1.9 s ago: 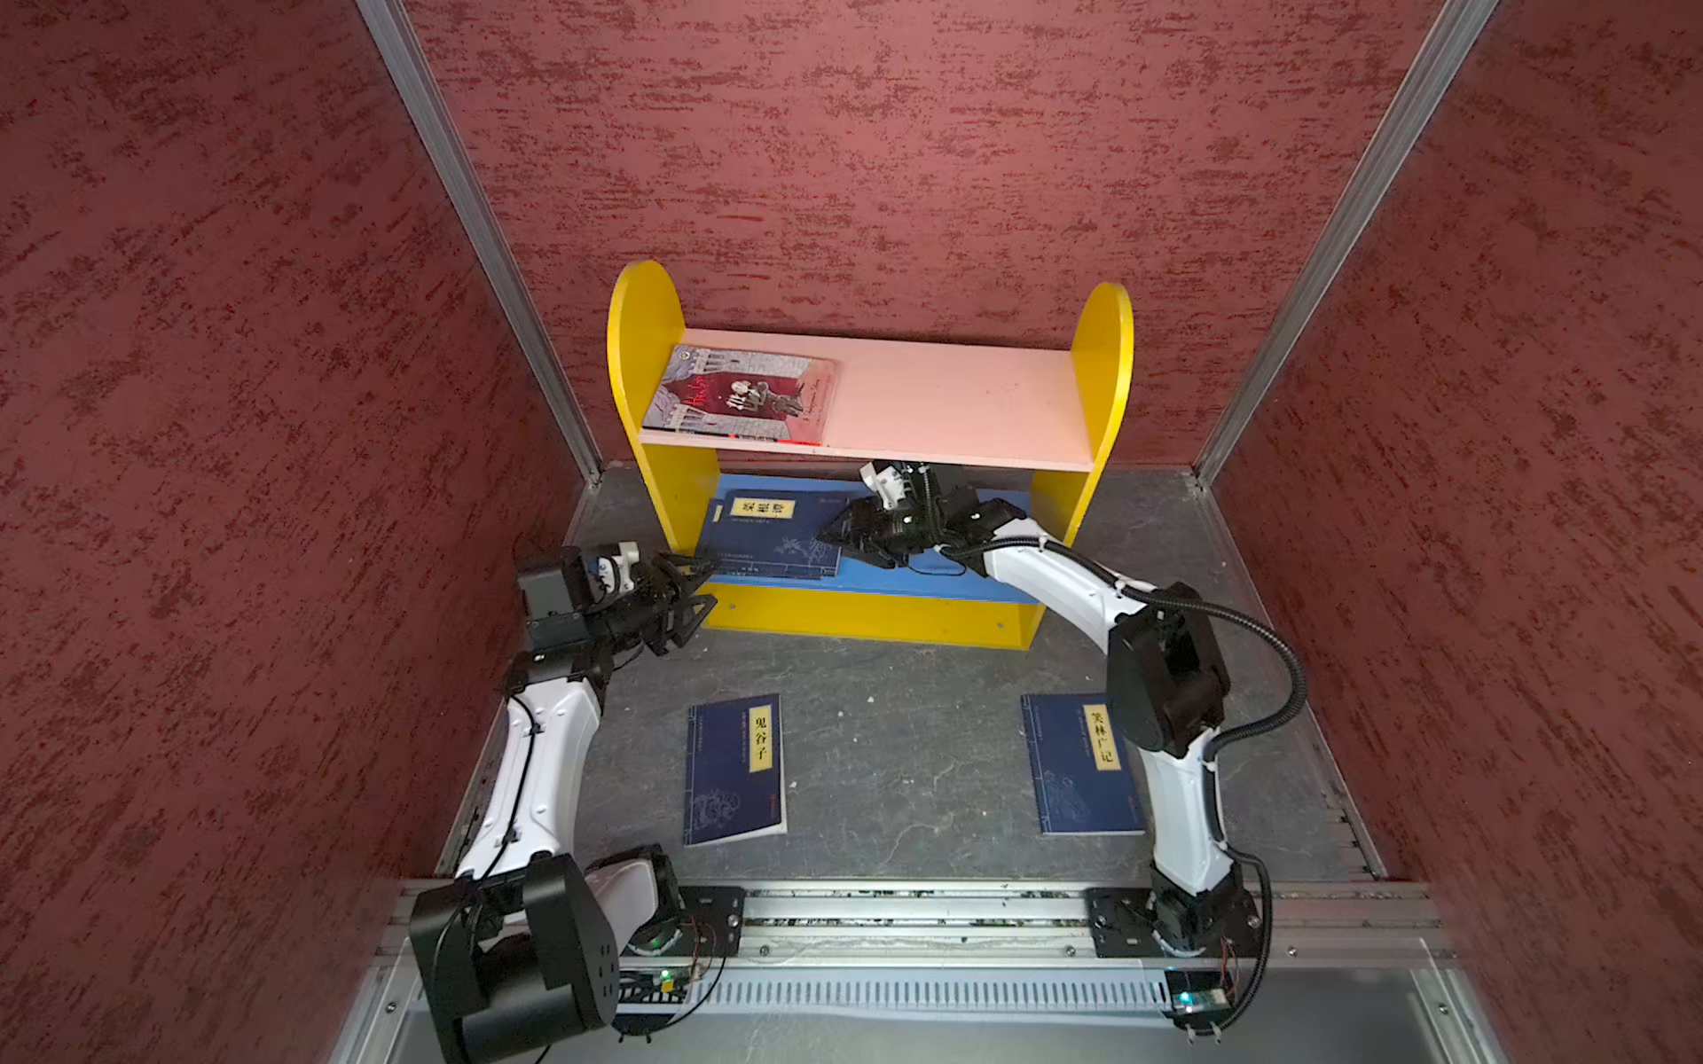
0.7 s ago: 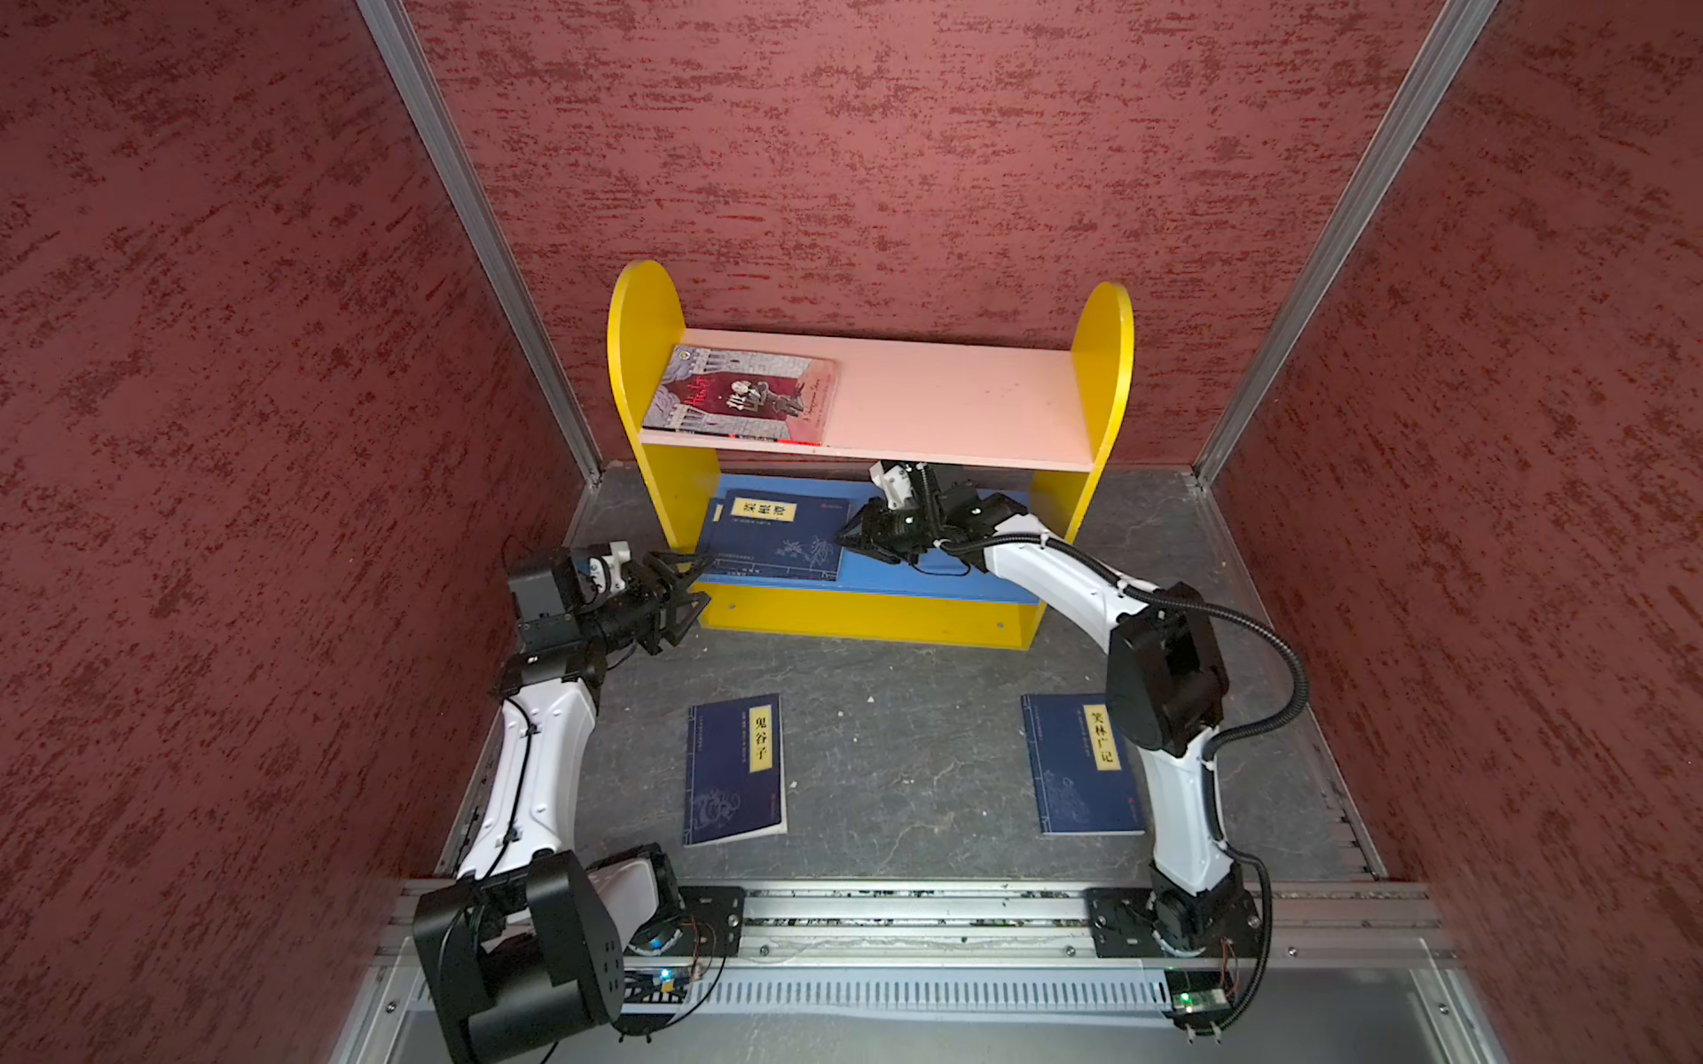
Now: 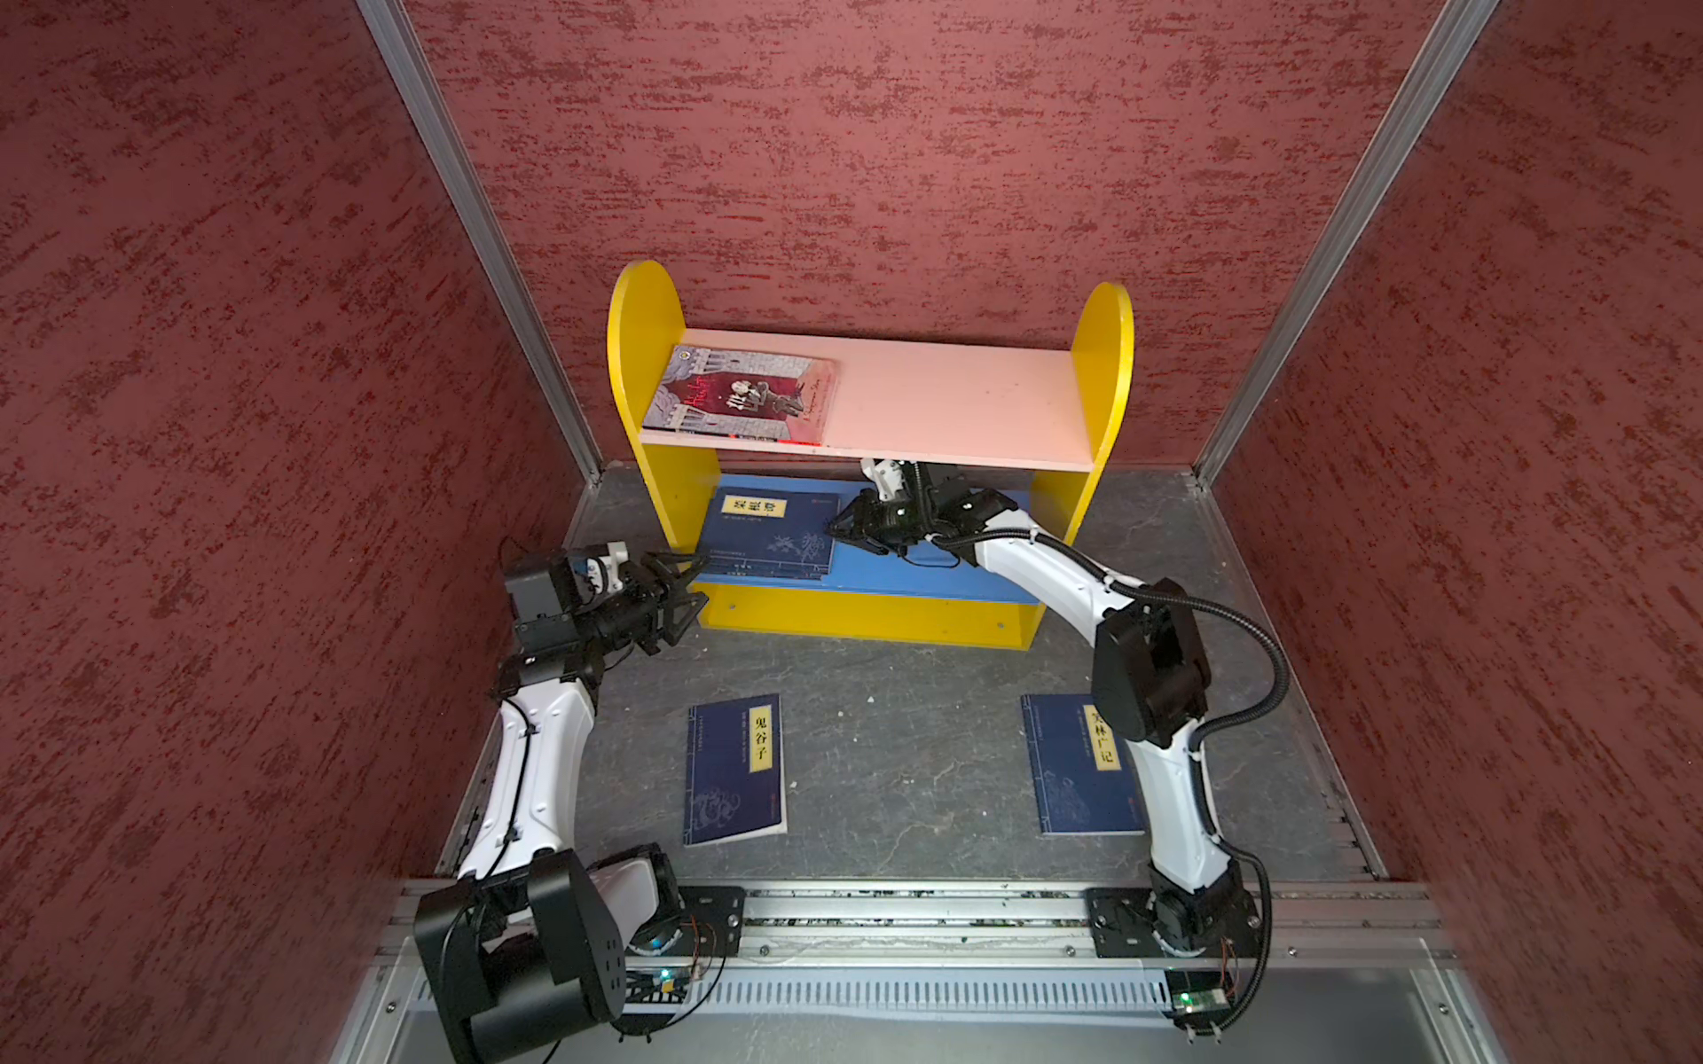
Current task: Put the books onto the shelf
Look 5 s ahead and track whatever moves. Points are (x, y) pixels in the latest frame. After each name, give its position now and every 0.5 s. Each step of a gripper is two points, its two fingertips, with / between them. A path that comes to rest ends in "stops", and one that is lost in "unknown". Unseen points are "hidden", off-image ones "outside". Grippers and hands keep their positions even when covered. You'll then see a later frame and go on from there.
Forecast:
robot's right gripper: (828, 527)/(836, 531) (825, 523)/(837, 529) (839, 498)/(851, 504) (833, 472)/(843, 477) (824, 469)/(833, 474) (821, 471)/(830, 476) (820, 474)/(829, 479) stops

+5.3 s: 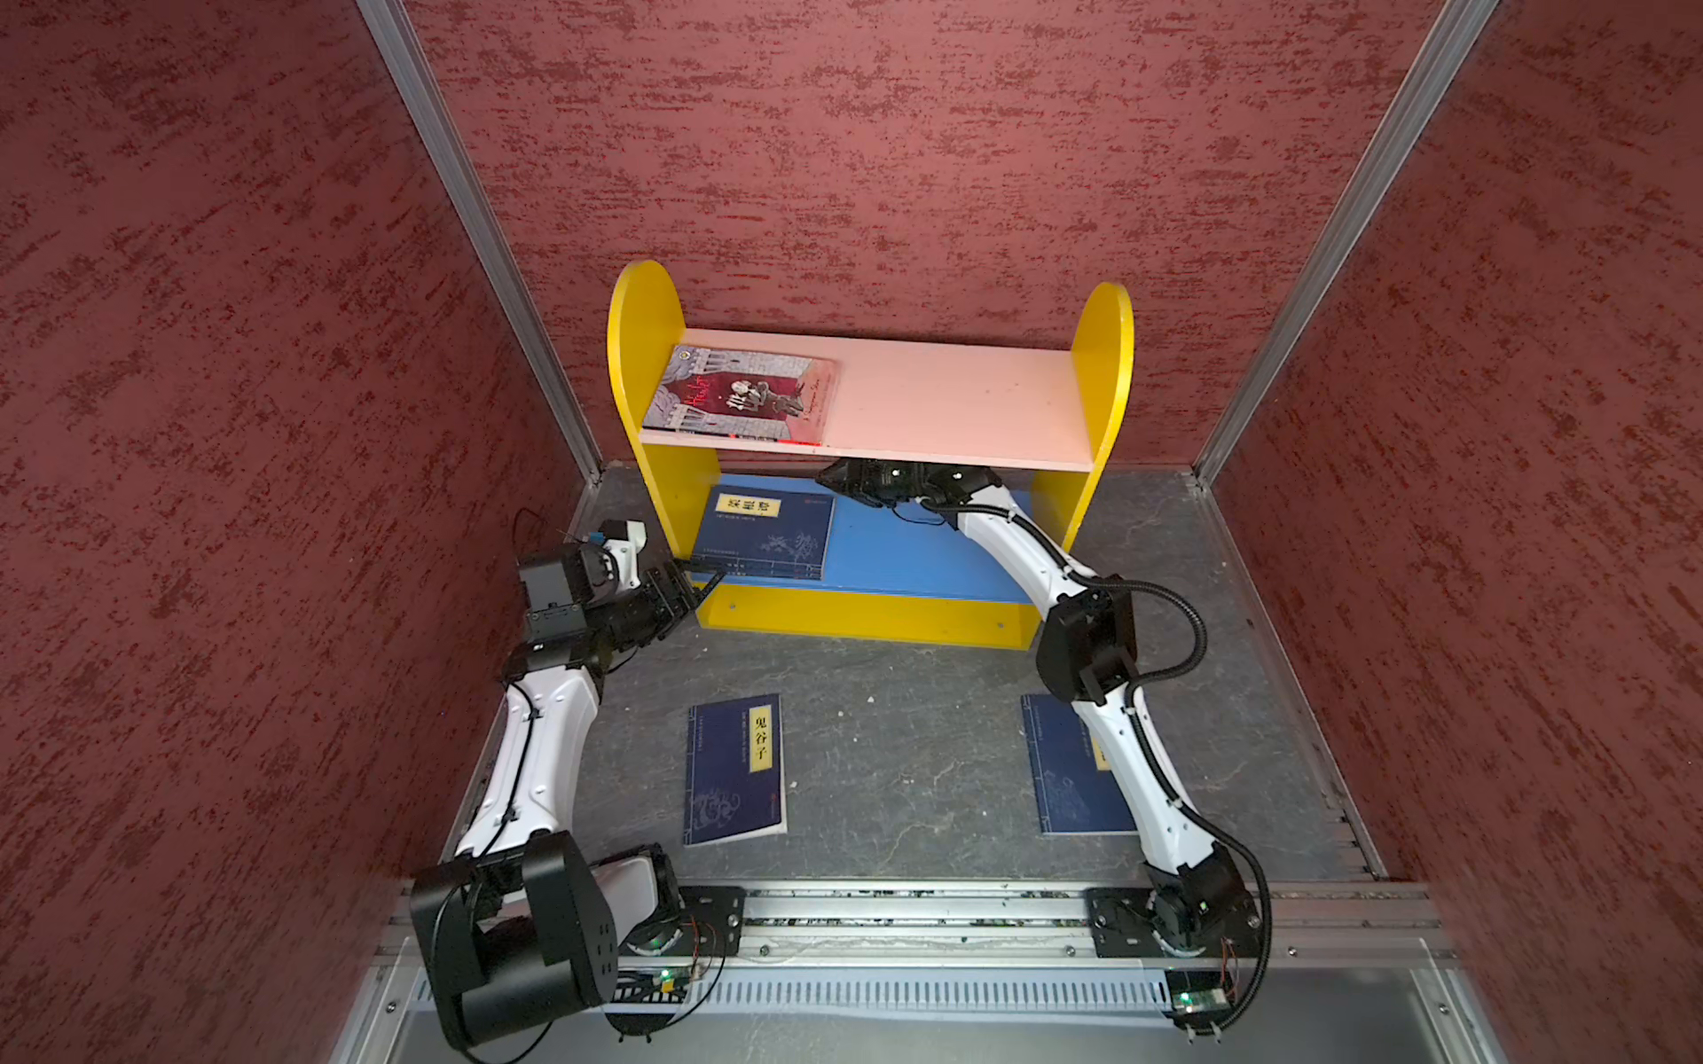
robot's left gripper: (702, 591)/(723, 570) (712, 590)/(731, 567) (712, 590)/(731, 567) (712, 589)/(731, 566) (712, 589)/(731, 567) (712, 588)/(731, 565) (711, 588)/(731, 565) (640, 630)/(661, 584) (645, 693)/(664, 642) (638, 666)/(660, 618) (705, 658)/(735, 623)
robot's right gripper: (823, 474)/(837, 480) (830, 480)/(839, 485) (830, 488)/(836, 491) (824, 489)/(829, 493) (824, 486)/(827, 488) (822, 494)/(822, 494) (816, 493)/(828, 499) (847, 484)/(870, 493) (882, 543)/(907, 554) (887, 604)/(914, 608) (930, 643)/(959, 643)

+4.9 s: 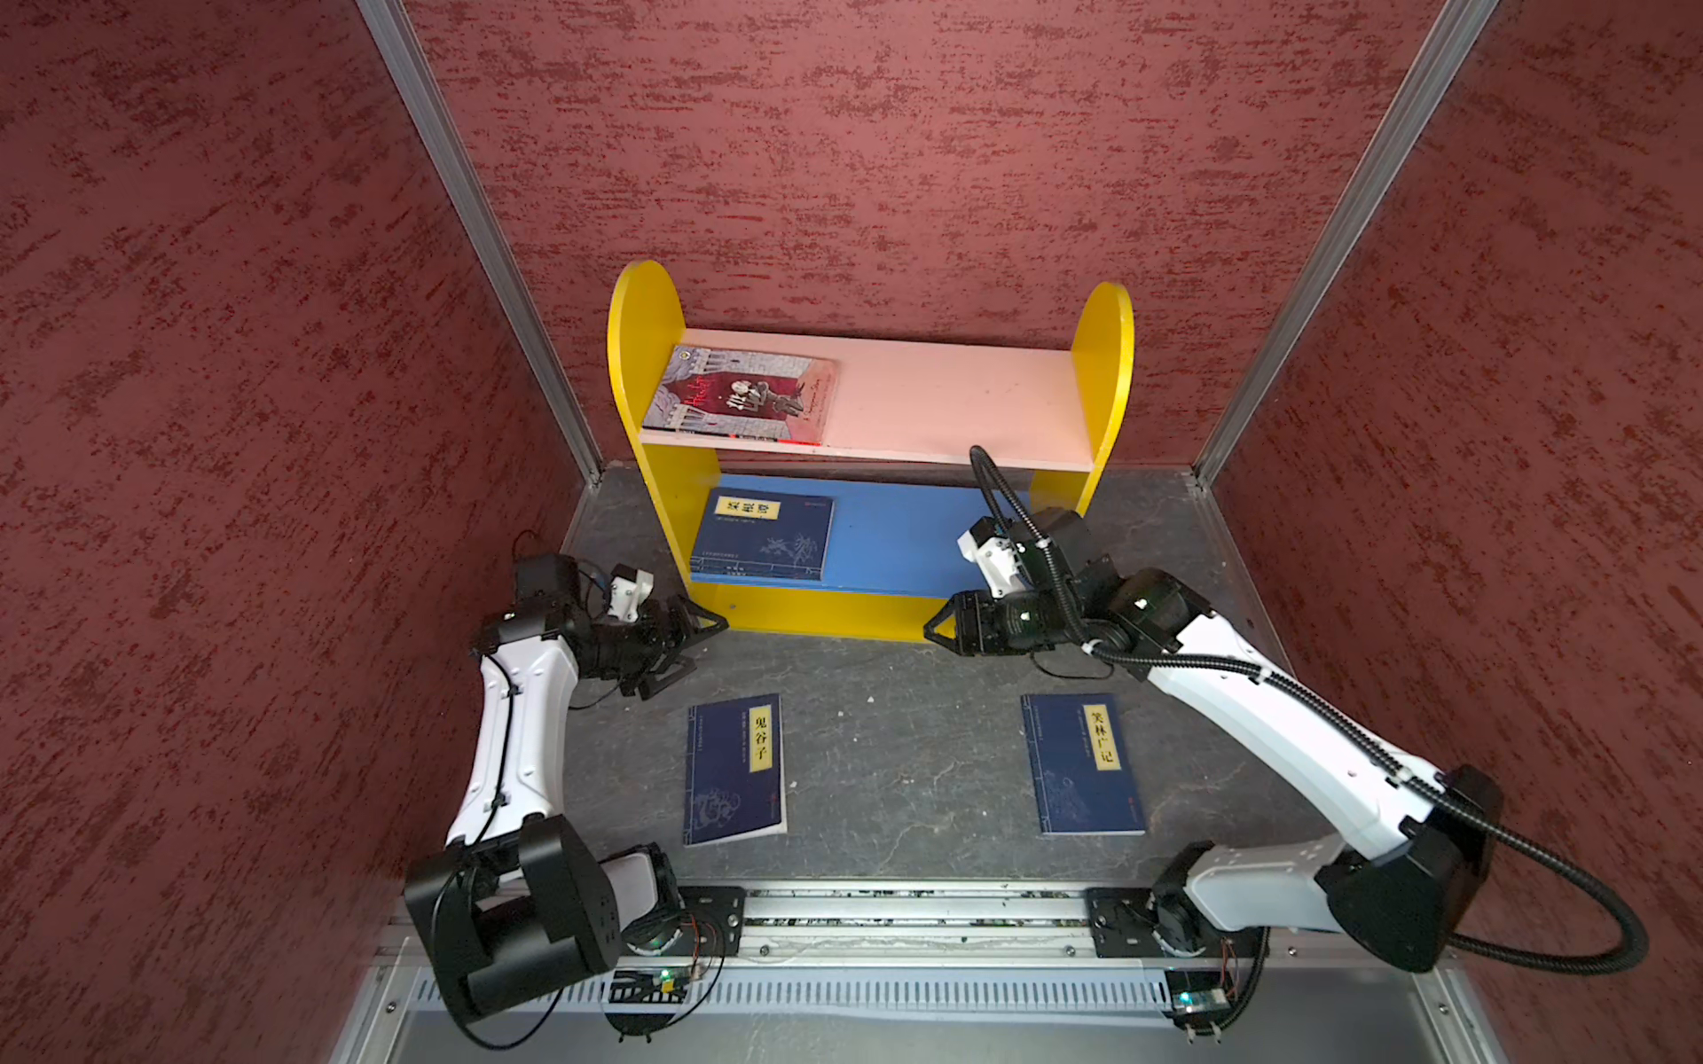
navy book with yellow label: (1083, 763) (1083, 763) (1083, 763) (1083, 763) (1060, 770) (1014, 787) (987, 798) (978, 796) (953, 771) (945, 761) (939, 739)
robot's left gripper: (696, 662)/(725, 624) (778, 650)/(813, 637) (850, 662)/(883, 665) (846, 670)/(878, 662) (831, 690)/(863, 672) (862, 740)/(898, 724) (893, 794)/(931, 782) (922, 812)/(955, 796) (911, 772)/(947, 762) (924, 753)/(936, 748) (914, 729)/(917, 728)
robot's right gripper: (924, 635)/(952, 635) (997, 696)/(1029, 704) (1081, 711)/(1111, 737) (1114, 710)/(1140, 741) (1081, 713)/(1104, 743) (1005, 746)/(1031, 770) (1016, 774)/(1046, 796) (984, 780)/(1012, 800) (966, 769)/(991, 790) (958, 765)/(981, 786) (978, 728)/(998, 748)

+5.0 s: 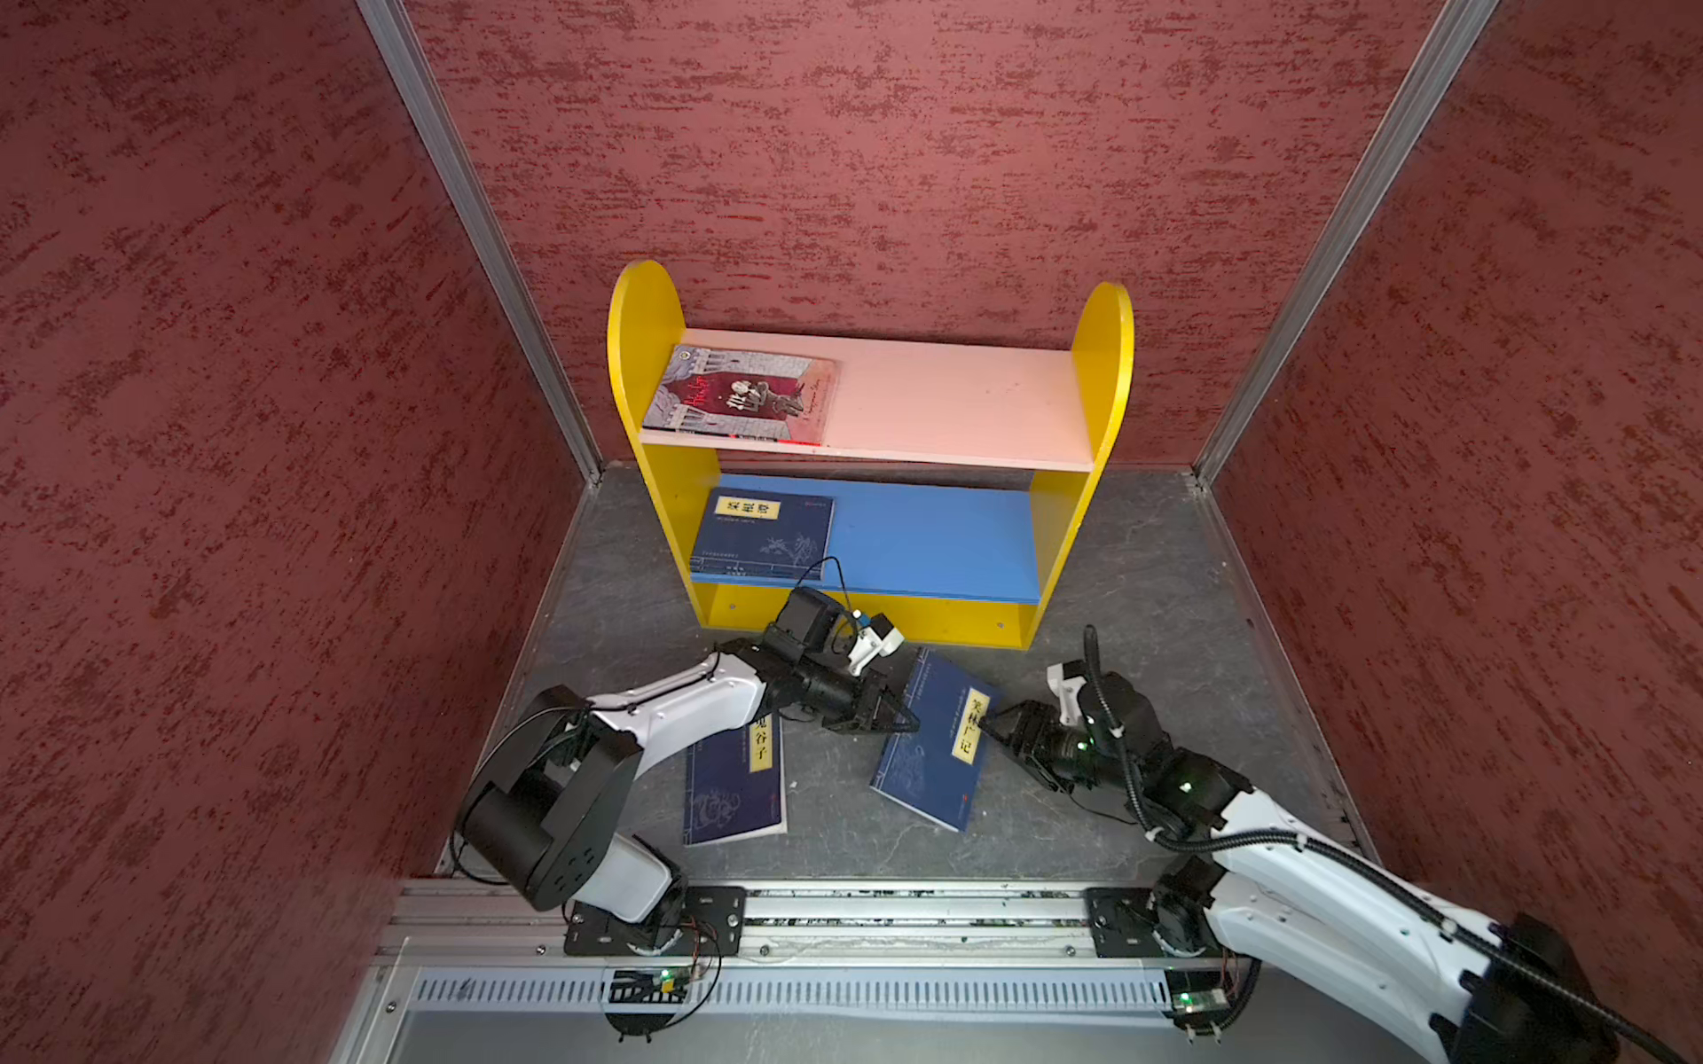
navy book with yellow label: (939, 739) (891, 652) (823, 608) (781, 574) (779, 560) (777, 557) (774, 557) (775, 560) (772, 550) (765, 535) (762, 533)
robot's left gripper: (914, 729)/(917, 728) (861, 651)/(863, 651) (772, 594)/(774, 592) (754, 583)/(755, 579) (754, 570)/(755, 566) (754, 572)/(755, 568) (753, 577)/(754, 568) (749, 583)/(751, 575) (751, 579)/(751, 576) (744, 554)/(744, 551) (745, 546)/(745, 542)
robot's right gripper: (978, 728)/(998, 749) (994, 696)/(1011, 716) (928, 672)/(945, 685) (854, 654)/(870, 665) (808, 610)/(820, 624) (800, 601)/(803, 605) (804, 601)/(806, 602) (813, 602)/(814, 604) (812, 599)/(816, 604) (806, 586)/(813, 597) (799, 570)/(803, 579)

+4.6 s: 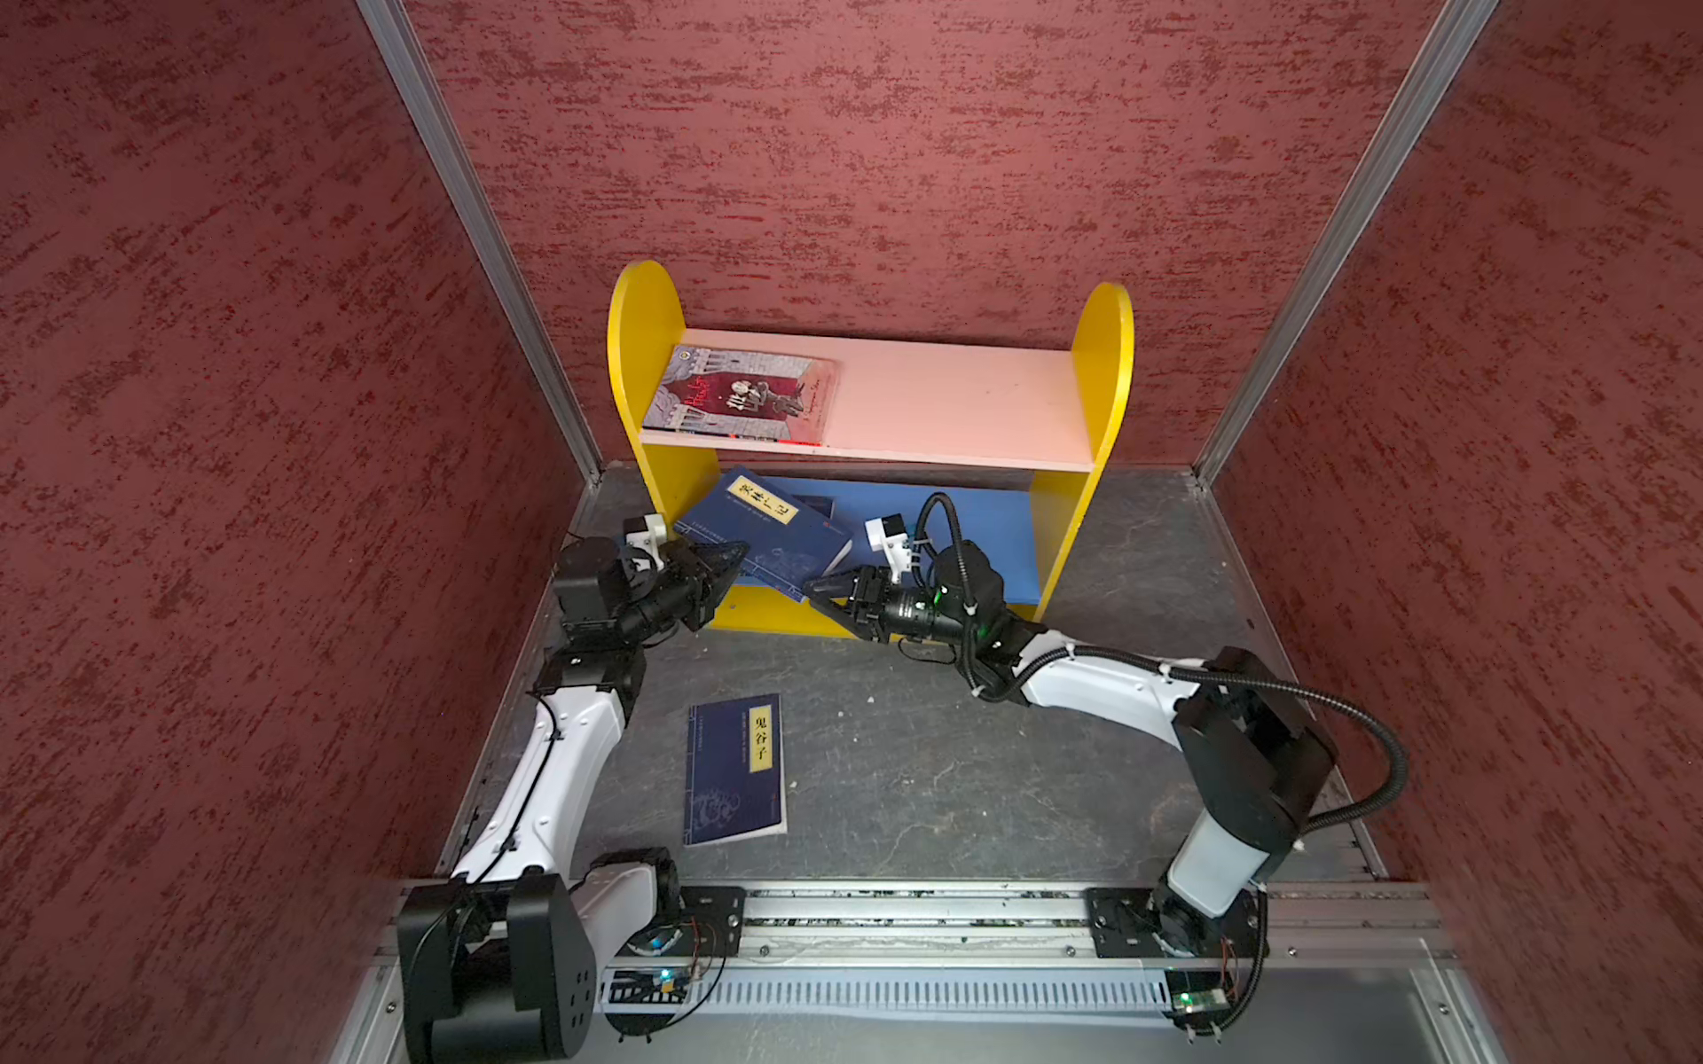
robot's left gripper: (745, 551)/(746, 548) (744, 547)/(745, 544) (741, 555)/(741, 551) (725, 592)/(729, 564) (703, 598)/(707, 567) (681, 577)/(682, 547) stops
robot's right gripper: (805, 585)/(811, 596) (798, 570)/(803, 579) (800, 572)/(802, 576) (817, 565)/(818, 567) (820, 570)/(822, 572) (815, 553)/(817, 555) (816, 554)/(817, 555) (821, 558)/(833, 567) (829, 553)/(840, 560) (834, 554)/(840, 558) (831, 544)/(834, 547)

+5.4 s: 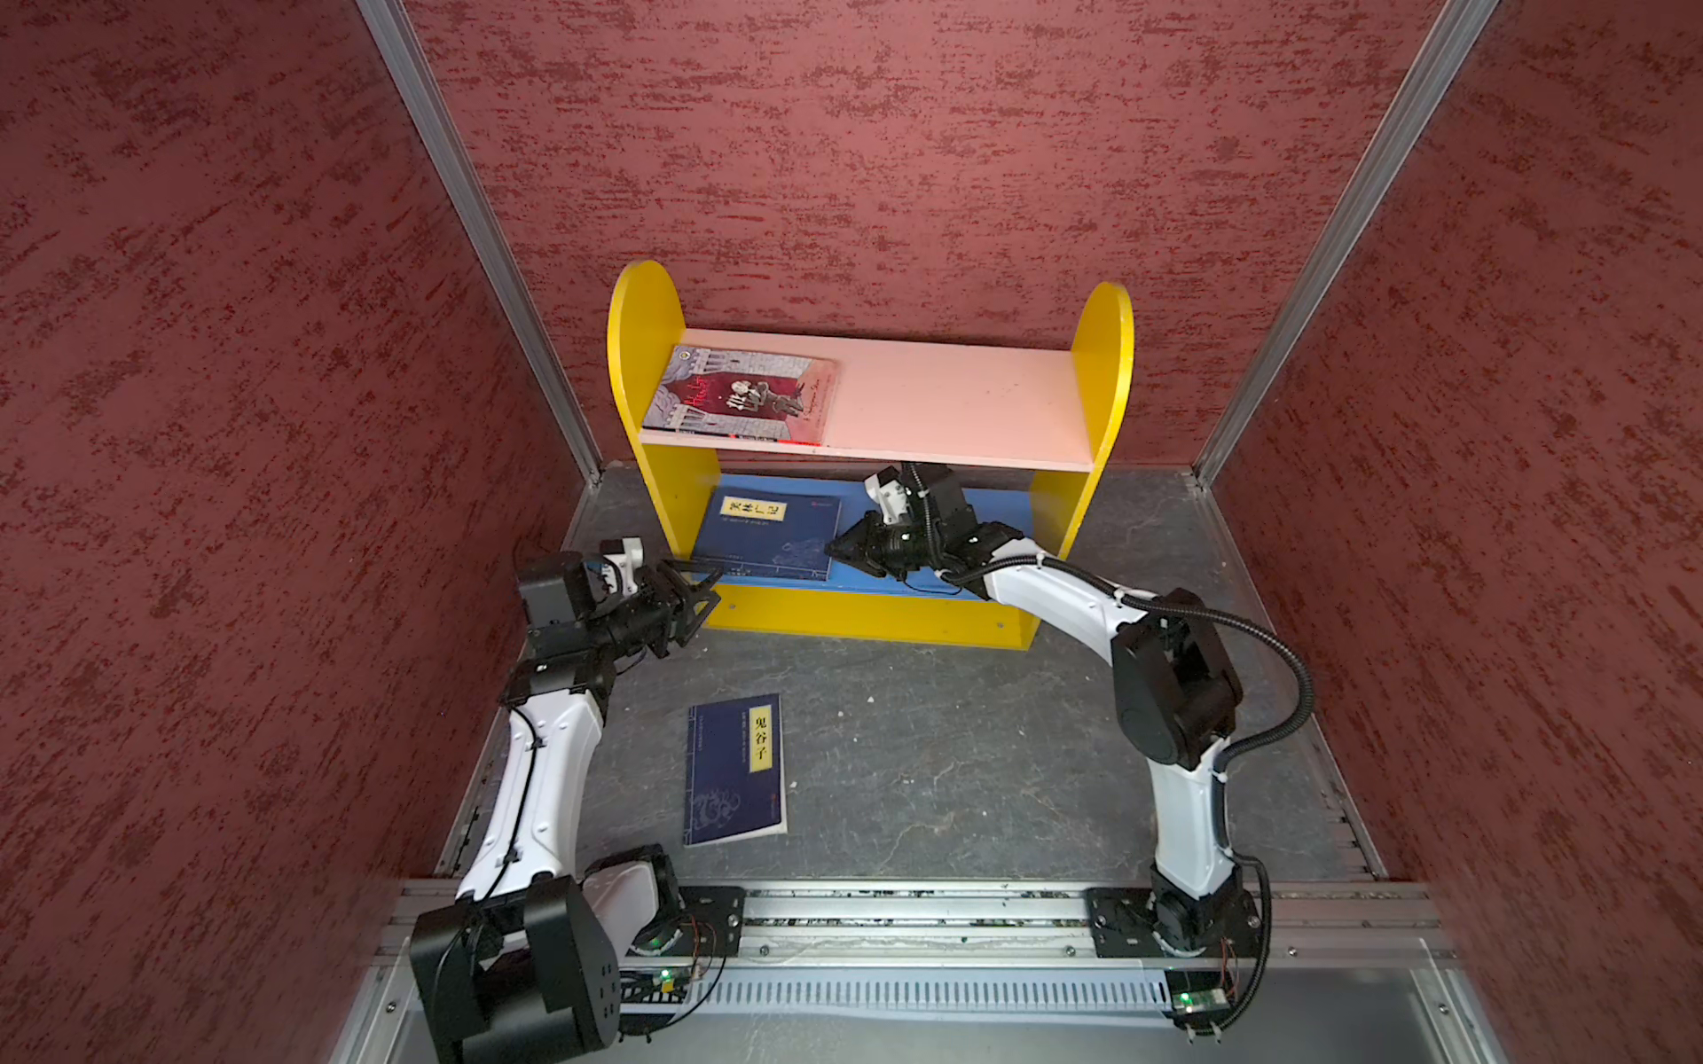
robot's right gripper: (830, 547)/(834, 550) (825, 541)/(830, 544) (829, 543)/(837, 548) (826, 550)/(831, 554) (826, 560)/(831, 563) (822, 560)/(826, 562) (818, 564)/(821, 567) (816, 568)/(820, 570) (811, 578)/(815, 580) (765, 583)/(769, 585) (760, 573)/(765, 575)

